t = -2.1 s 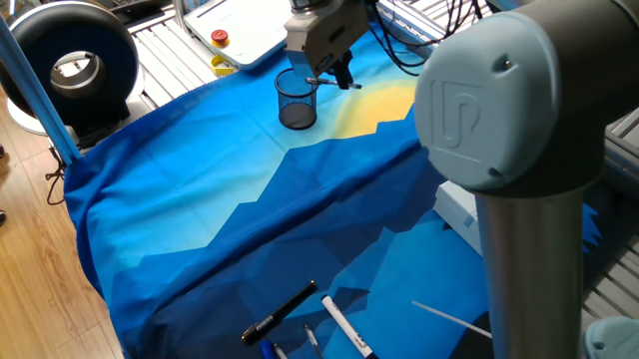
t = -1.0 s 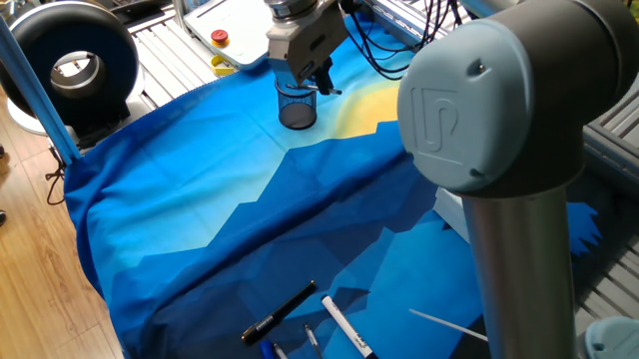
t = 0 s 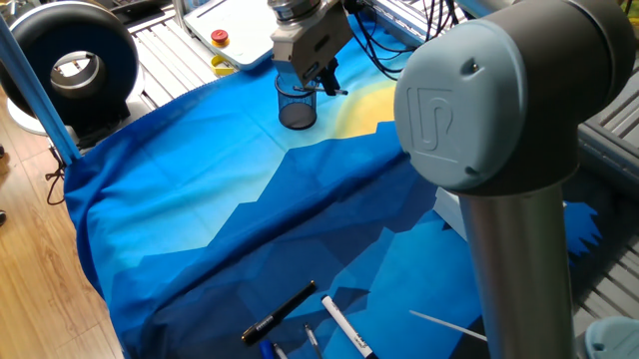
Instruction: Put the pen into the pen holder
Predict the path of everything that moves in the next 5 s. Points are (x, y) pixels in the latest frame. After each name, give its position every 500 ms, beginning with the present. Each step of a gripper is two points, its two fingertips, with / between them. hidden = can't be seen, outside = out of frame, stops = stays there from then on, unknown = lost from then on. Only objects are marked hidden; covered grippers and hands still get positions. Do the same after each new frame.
black and silver pen: (321, 90) (319, 89) (313, 89) (312, 113) (328, 109) stops
gripper: (336, 93)/(339, 91) (336, 93)/(338, 90) (332, 94)/(338, 87) (326, 97)/(339, 83) (321, 96)/(334, 82) (306, 88)/(321, 76) (314, 85)/(322, 79) (322, 76)/(327, 72) (327, 75)/(329, 73) (328, 79)/(330, 77) (316, 84)/(319, 82)

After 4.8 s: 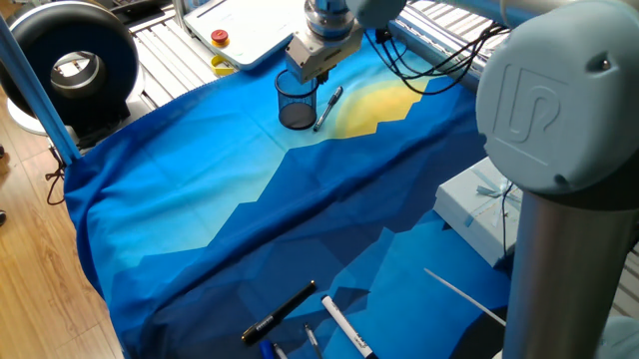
black mesh pen holder: (297, 99) (286, 103) (280, 106) (279, 108) (279, 108) (279, 108) (279, 108) (278, 108) (278, 108) (273, 106) (271, 106)
gripper: (323, 81)/(326, 80) (309, 85)/(312, 84) (299, 88)/(302, 87) (306, 84)/(308, 82) (309, 84)/(317, 79) (305, 93)/(320, 83) (309, 96)/(315, 82) (307, 94)/(306, 78) (301, 94)/(302, 90) (309, 98)/(312, 97) (327, 96)/(329, 94)

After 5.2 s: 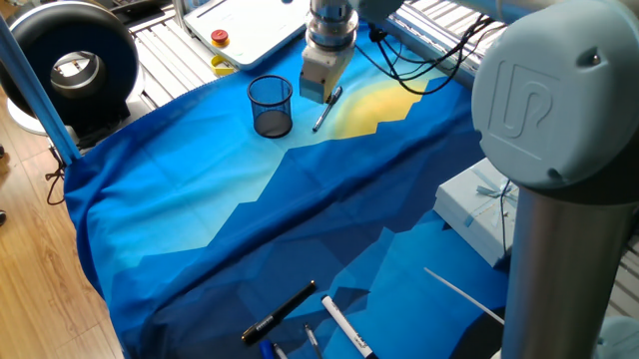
gripper: (326, 102)/(327, 100) (315, 106)/(316, 103) (306, 108)/(306, 92) (302, 104)/(298, 86) (297, 100)/(292, 75) (295, 84)/(295, 81) (296, 73)/(294, 70) (296, 78)/(294, 75) (316, 75)/(313, 73) (317, 85)/(315, 83) (326, 95)/(324, 93)

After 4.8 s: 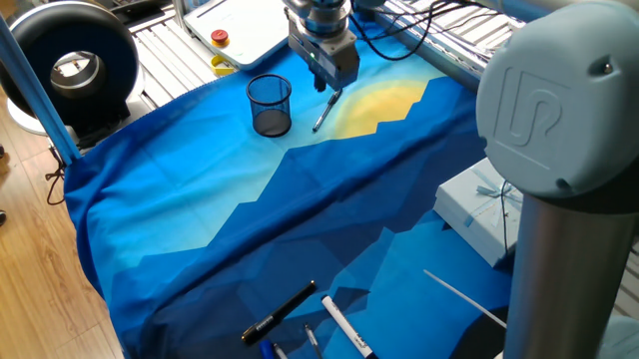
gripper: (319, 91)/(317, 89) (329, 96)/(327, 94) (327, 96)/(325, 93) (326, 92)/(325, 90) (339, 88)/(338, 86) (339, 80)/(337, 78) (327, 80)/(324, 78) (322, 87)/(315, 81) (326, 88)/(319, 82) stops

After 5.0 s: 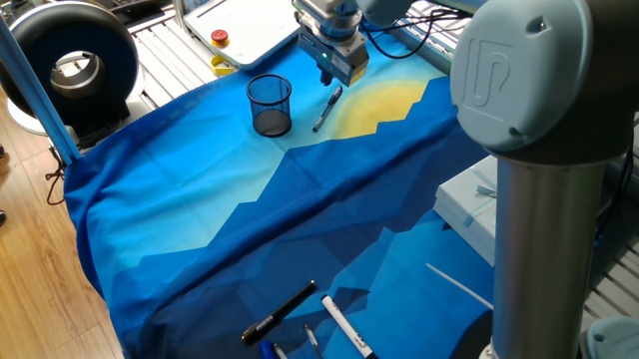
gripper: (324, 84)/(322, 82) (333, 87)/(319, 75) (335, 89)/(313, 71) (340, 99)/(317, 83) (350, 104)/(326, 89) (341, 103)/(318, 87) (342, 104)/(327, 94) (331, 88)/(329, 86) (325, 81)/(323, 79) (329, 91)/(315, 80) (341, 92)/(318, 77)

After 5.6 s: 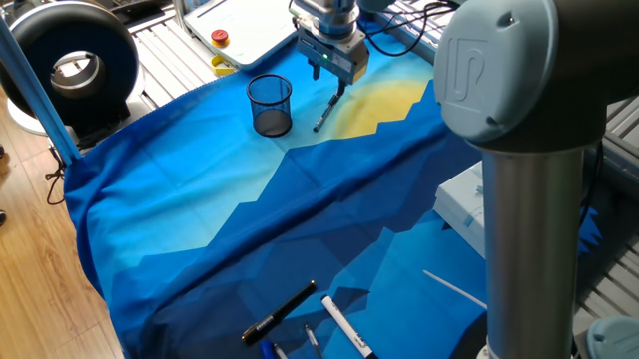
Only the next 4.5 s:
black and silver pen: (327, 109) (327, 109) (327, 109) (327, 109) (327, 109) (327, 109) (325, 108) (323, 106) (322, 99) (322, 92)
gripper: (337, 94)/(314, 79) (345, 101)/(321, 88) (346, 102)/(323, 88) (345, 102)/(322, 88) (344, 103)/(321, 89) (339, 101)/(324, 91) (334, 97)/(331, 96) (335, 97)/(333, 96) (337, 96)/(335, 94) (338, 85)/(336, 83)

